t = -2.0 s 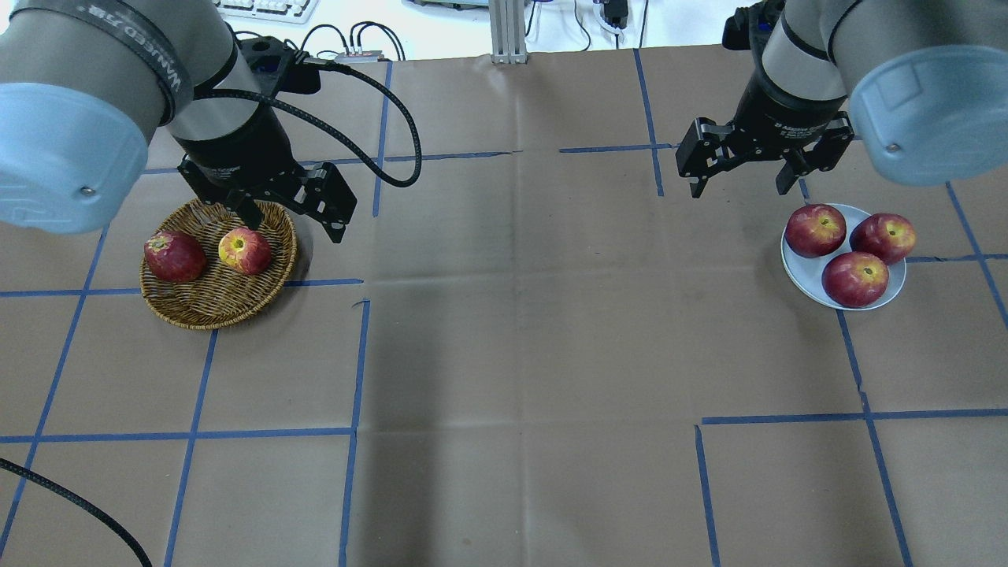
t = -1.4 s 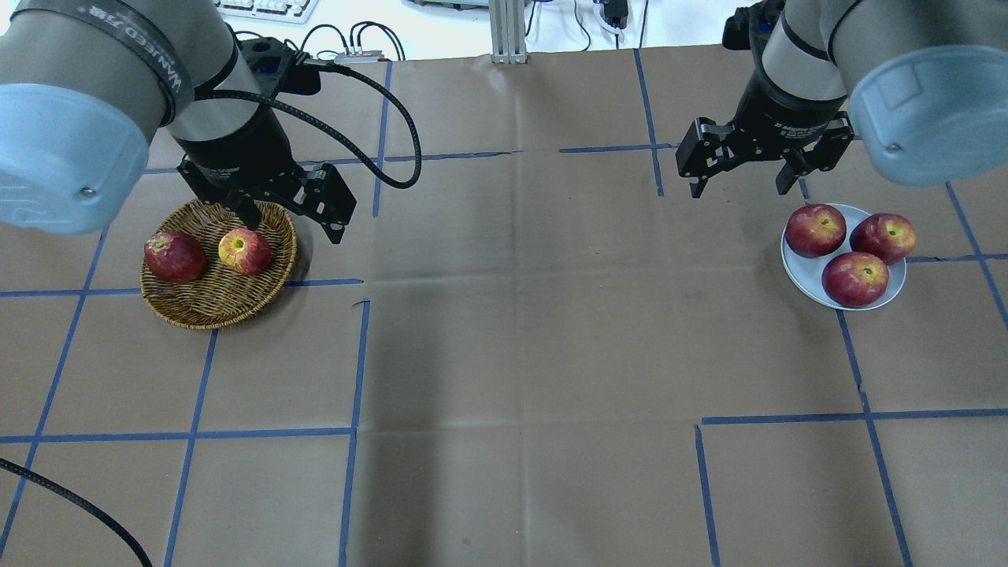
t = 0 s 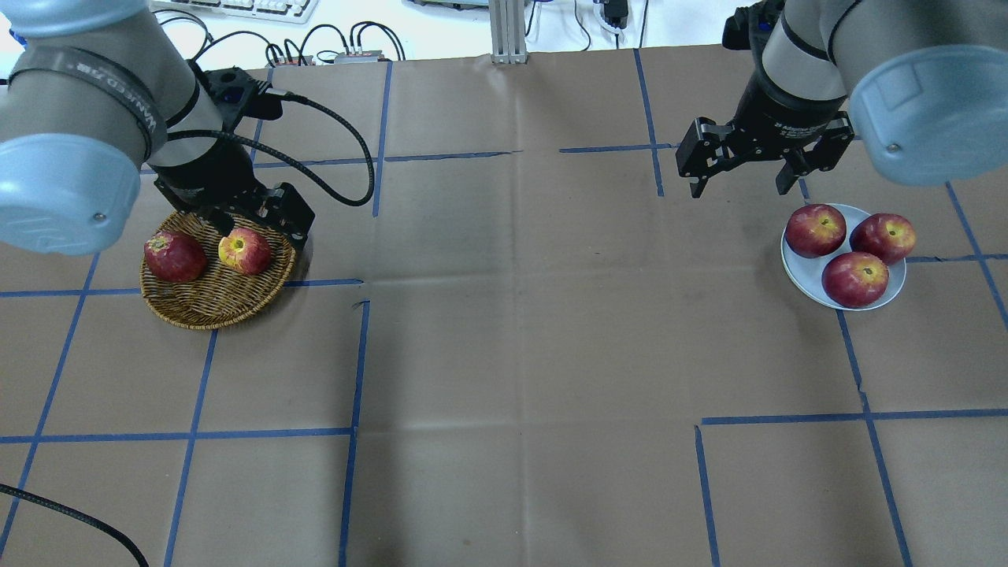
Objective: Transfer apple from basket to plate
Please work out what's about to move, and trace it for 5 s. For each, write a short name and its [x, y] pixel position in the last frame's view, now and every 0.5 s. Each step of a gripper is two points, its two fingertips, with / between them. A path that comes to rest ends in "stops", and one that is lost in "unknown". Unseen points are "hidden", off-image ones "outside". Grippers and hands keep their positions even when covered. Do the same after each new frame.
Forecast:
red-yellow apple: [244, 250] [244, 250] [244, 250] [244, 250] [245, 248] [246, 240] [290, 233] [402, 228] [504, 224] [518, 234] [522, 240]
robot's left gripper: [232, 232]/[299, 244] [198, 233]/[249, 253] [204, 236]/[249, 257] [218, 245]/[261, 264] [228, 250]/[262, 266] [242, 239]/[267, 250] [325, 219]/[355, 226] [421, 227]/[452, 231] [490, 227]/[520, 232] [500, 237]/[530, 242] [504, 243]/[534, 248]

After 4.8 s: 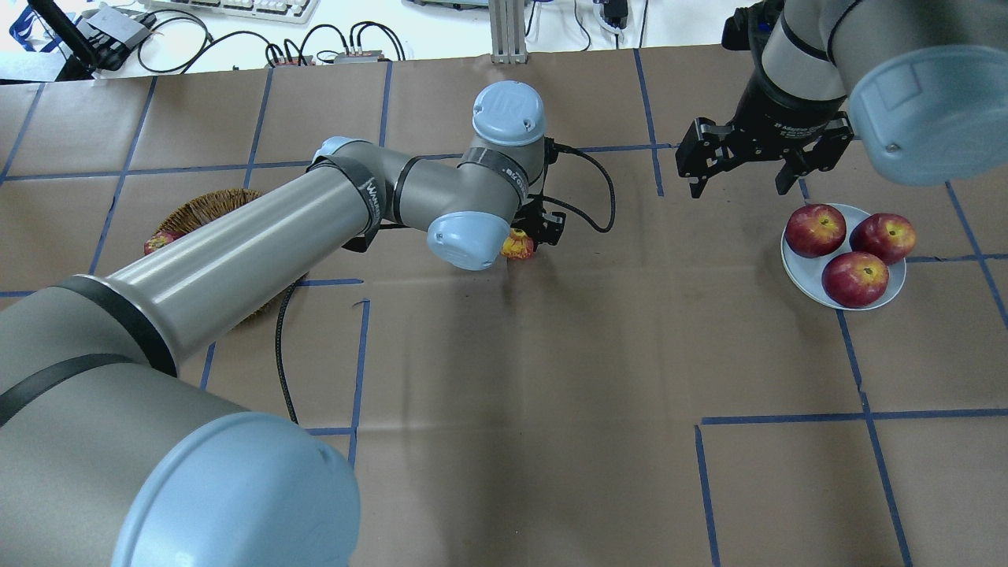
robot's left gripper: [502, 241]/[532, 246] [506, 246]/[535, 251] [498, 240]/[544, 248] [473, 206]/[533, 215] [363, 186]/[438, 194] [243, 193]/[326, 200] [239, 205]/[320, 214] stops
robot's right gripper: [698, 190]/[776, 188] [698, 190]/[776, 188] [698, 191]/[776, 188] [698, 191]/[776, 188] [694, 187]/[773, 186] [653, 186]/[729, 187] [560, 188]/[632, 191] [509, 199]/[572, 203] [503, 218]/[558, 219] [500, 240]/[553, 240] [510, 253]/[550, 253]

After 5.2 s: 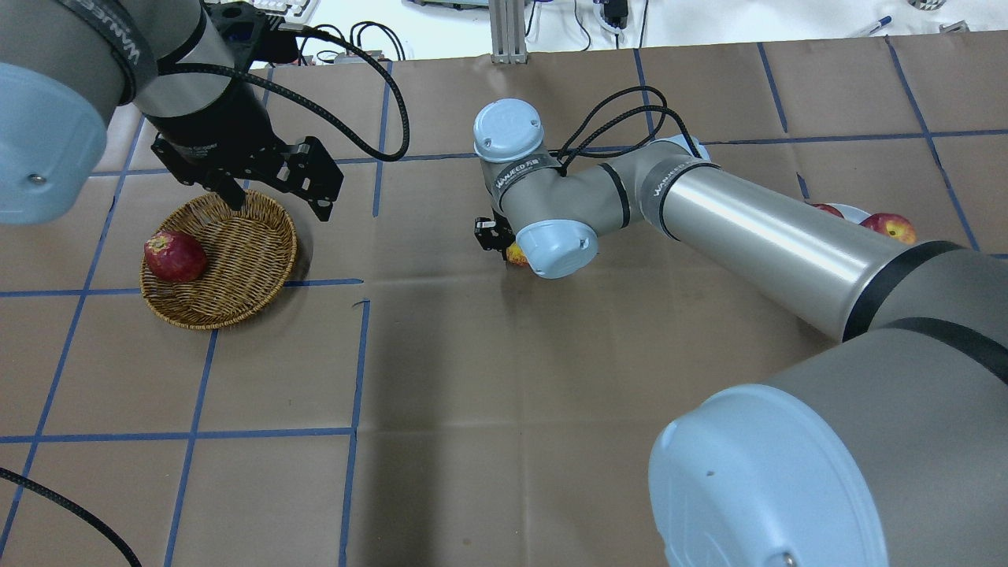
red-yellow apple: [524, 243] [543, 213] [616, 184] [824, 186] [859, 198] [877, 212] [885, 223] [876, 228] stops
robot's right gripper: [512, 248]/[548, 248] [543, 211]/[580, 212] [675, 182]/[714, 178] [822, 201]/[860, 194] [851, 219]/[885, 209] [861, 230]/[896, 221] [861, 231]/[896, 223] [851, 238]/[889, 228] [856, 212]/[914, 197] [854, 160]/[919, 144] [812, 147]/[888, 138]

